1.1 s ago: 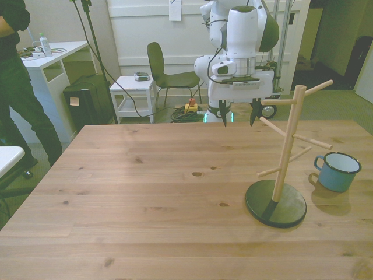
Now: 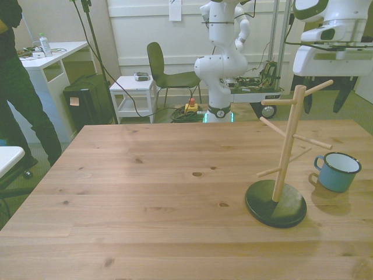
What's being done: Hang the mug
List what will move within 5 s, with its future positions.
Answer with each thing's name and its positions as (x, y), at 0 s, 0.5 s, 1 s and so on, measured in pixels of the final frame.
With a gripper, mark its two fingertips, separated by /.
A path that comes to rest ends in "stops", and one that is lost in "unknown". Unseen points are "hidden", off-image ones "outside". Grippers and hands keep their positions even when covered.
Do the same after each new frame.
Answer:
blue enamel mug: (338, 172) (338, 172) (338, 172) (338, 172) (338, 172) (337, 171) (332, 166) (327, 161) (327, 131) (340, 101) (353, 79)
robot gripper: (307, 114)/(335, 113) (321, 137)/(348, 137) (336, 156)/(362, 155) (344, 167)/(369, 165) (347, 170)/(366, 170) (348, 172)/(363, 173) (343, 165)/(354, 165) (338, 158)/(346, 157) (339, 125)/(344, 125) (354, 92)/(359, 92) (368, 68)/(372, 68)

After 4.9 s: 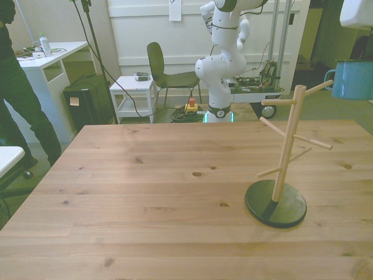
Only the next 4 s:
blue enamel mug: (353, 80) (352, 78) (352, 75) (349, 78) (341, 86) (334, 94) (328, 103) (319, 109) (308, 113)
robot gripper: (368, 69)/(372, 69) (369, 65)/(372, 65) (370, 62)/(372, 62) (366, 64)/(370, 64) (357, 74)/(363, 74) (351, 84)/(357, 84) (345, 95)/(355, 95) (337, 90)/(356, 90) (325, 75)/(358, 75)

